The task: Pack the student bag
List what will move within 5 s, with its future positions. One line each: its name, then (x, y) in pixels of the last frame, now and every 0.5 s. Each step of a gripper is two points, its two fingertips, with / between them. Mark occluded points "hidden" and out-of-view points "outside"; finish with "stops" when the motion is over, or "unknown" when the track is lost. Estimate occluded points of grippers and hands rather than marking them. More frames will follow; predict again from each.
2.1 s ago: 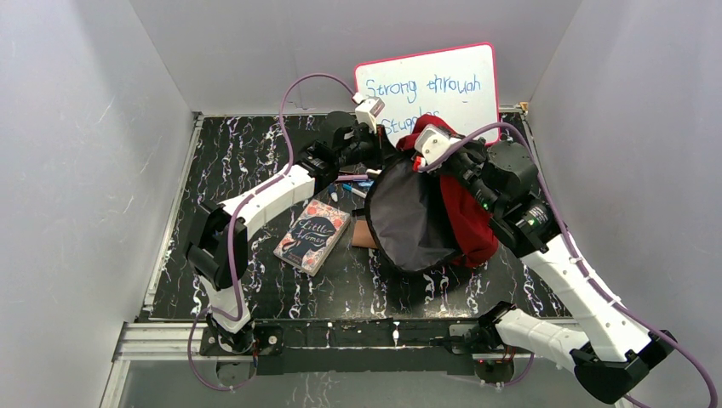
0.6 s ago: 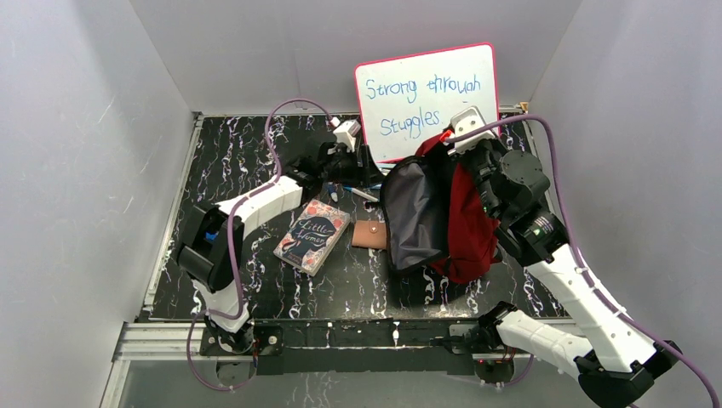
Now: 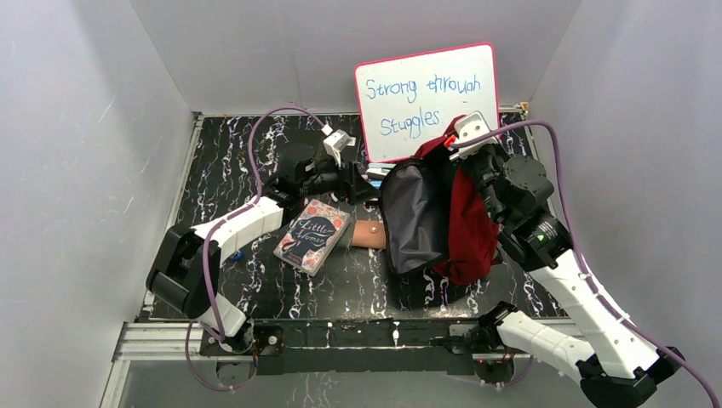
red backpack with grey lining: (440, 213) (439, 214) (437, 214) (429, 209) (423, 197) (411, 167) (334, 139) (239, 143) (255, 181) (264, 189) (271, 197)
left gripper: (373, 185)/(372, 200) (382, 192)/(380, 198) (383, 185)/(381, 191) (383, 170)/(380, 176) (382, 148)/(380, 153) (366, 111)/(364, 117) (287, 70)/(285, 76) (202, 62)/(199, 68) (240, 102)/(237, 106) (263, 112)/(259, 117) (274, 125)/(265, 134)
right gripper: (453, 157)/(457, 161) (451, 161)/(455, 166) (451, 157)/(454, 162) (455, 149)/(458, 154) (465, 139)/(468, 144) (454, 111)/(458, 117) (376, 89)/(379, 95) (298, 131)/(300, 137) (307, 184)/(309, 190) (316, 195)/(319, 204) (339, 181)/(342, 199)

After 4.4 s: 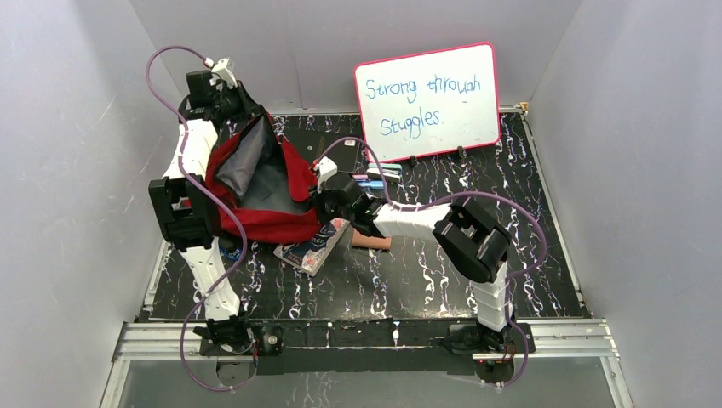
red backpack with grey lining: (262, 187) (269, 195) (276, 202) (271, 202) (268, 201) (257, 203) stops
left gripper: (261, 108)/(257, 113) (271, 122)/(264, 130) (281, 135)/(270, 146) (295, 185)/(285, 197) (296, 206)/(285, 210) (277, 190)/(271, 192) (262, 172)/(252, 179) (284, 134)/(270, 142) (289, 129)/(279, 138) (297, 132)/(287, 143) (302, 137)/(293, 148)
right gripper: (310, 200)/(312, 205) (333, 185)/(335, 200) (355, 171)/(358, 195) (349, 176)/(353, 204) (337, 196)/(337, 215) (315, 222)/(317, 236) (348, 177)/(350, 199) (355, 145)/(357, 168) (348, 143)/(350, 164) (345, 146)/(348, 167) (342, 150)/(344, 169)

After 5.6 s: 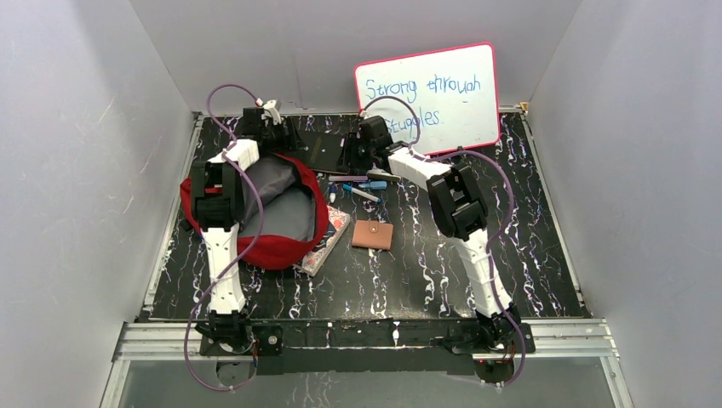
black book with gold emblem: (323, 152) (318, 152) (320, 151) (331, 157) (354, 175) (355, 179) (346, 184) (344, 185) (342, 187) (341, 190) (340, 193)
left gripper: (307, 143)/(296, 153) (303, 147)/(293, 154) (302, 147)/(292, 155) (311, 149)/(301, 159) (336, 155)/(324, 167) (328, 152)/(317, 166) (323, 154)/(309, 175) (330, 170)/(307, 185) (333, 174)/(306, 188) (330, 179)/(303, 191) (337, 184)/(325, 196)
right gripper: (340, 151)/(342, 169) (346, 150)/(350, 162) (345, 148)/(349, 159) (355, 153)/(359, 162) (383, 173)/(385, 182) (385, 177)/(388, 185) (379, 181)/(382, 189) (377, 184)/(379, 191) (374, 186)/(376, 194) (380, 180)/(382, 190) (400, 166)/(391, 185)

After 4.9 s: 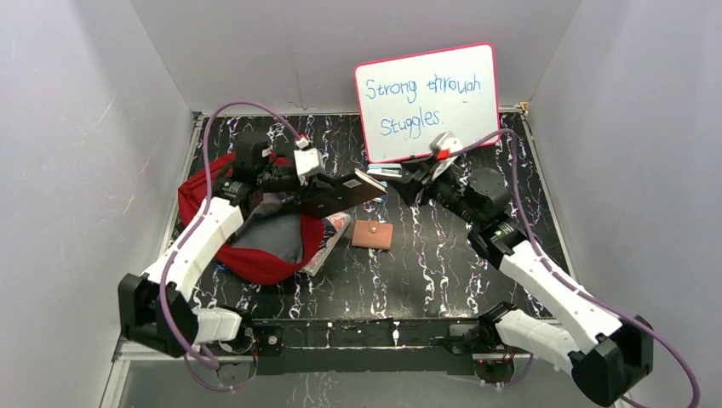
black book with gold emblem: (338, 195) (350, 183) (353, 192) (349, 188) (351, 187) (353, 190) (377, 186) (401, 182) (419, 177) (425, 175) (425, 175)
left gripper: (336, 185)/(323, 197) (342, 180)/(338, 189) (356, 197)/(353, 207) (354, 197)/(352, 208) (360, 196)/(356, 209) (363, 200)/(354, 214) (359, 195)/(350, 218) (355, 190)/(345, 222) (339, 206)/(332, 234) (330, 229)/(322, 244) (328, 228)/(316, 235)
right gripper: (400, 166)/(389, 184) (394, 170)/(402, 190) (387, 175)/(395, 201) (386, 179)/(394, 205) (386, 179)/(394, 204) (387, 185)/(394, 196) (407, 181)/(413, 191) (427, 177)/(432, 186) (440, 172)/(445, 181) stops

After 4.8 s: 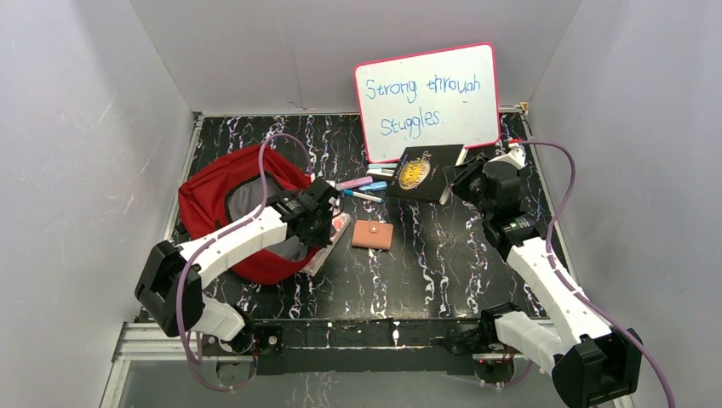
red backpack with grey lining: (252, 214) (252, 214) (252, 214) (252, 212) (252, 207) (253, 201) stops
black book with gold emblem: (425, 175) (425, 177) (423, 178) (423, 178) (423, 178) (423, 180) (423, 185) (419, 189) (415, 192) (414, 192) (401, 181)
left gripper: (332, 238)/(320, 246) (322, 210)/(308, 213) (322, 233)/(309, 235) (317, 231)/(309, 232) (315, 209)/(308, 210) (309, 187)/(301, 189) (291, 188)/(279, 190) (292, 212)/(282, 218) (294, 210)/(285, 216) (288, 205)/(282, 208) (287, 168)/(281, 170)
right gripper: (446, 169)/(450, 179) (446, 171)/(450, 181) (444, 172)/(448, 182) (443, 172)/(448, 183) (443, 172)/(448, 183) (444, 175)/(448, 185) (445, 180)/(449, 190) (439, 183)/(444, 192) (436, 185)/(441, 194) (435, 185)/(440, 194) (427, 176)/(433, 185)

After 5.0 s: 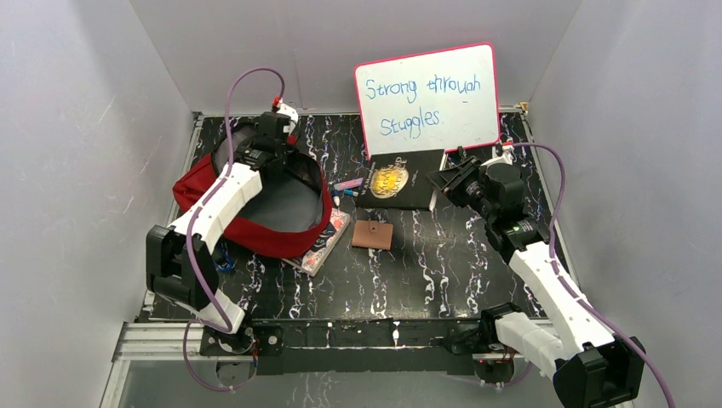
red backpack with grey lining: (255, 198) (256, 200) (259, 202) (263, 204) (265, 205) (265, 205) (266, 205) (267, 205) (267, 208) stops
black book with gold emblem: (400, 180) (365, 170) (330, 180) (298, 187) (275, 187) (266, 186) (266, 186) (266, 185) (260, 188) (261, 194) (262, 195)
left gripper: (287, 166)/(281, 168) (287, 161)/(281, 163) (283, 157)/(277, 159) (276, 156)/(271, 158) (269, 157)/(264, 160) (262, 163)/(256, 165) (259, 167)/(253, 170) (266, 167)/(260, 169) (267, 166)/(262, 168) (267, 170)/(262, 172) (255, 169)/(249, 171)
right gripper: (426, 176)/(432, 185) (396, 167)/(403, 175) (357, 174)/(362, 182) (320, 179)/(325, 187) (296, 181)/(300, 189) (285, 181)/(290, 189) (286, 181)/(291, 189) (289, 182)/(293, 189) (283, 191)/(288, 198) (281, 199)/(288, 208) (292, 191)/(301, 208)

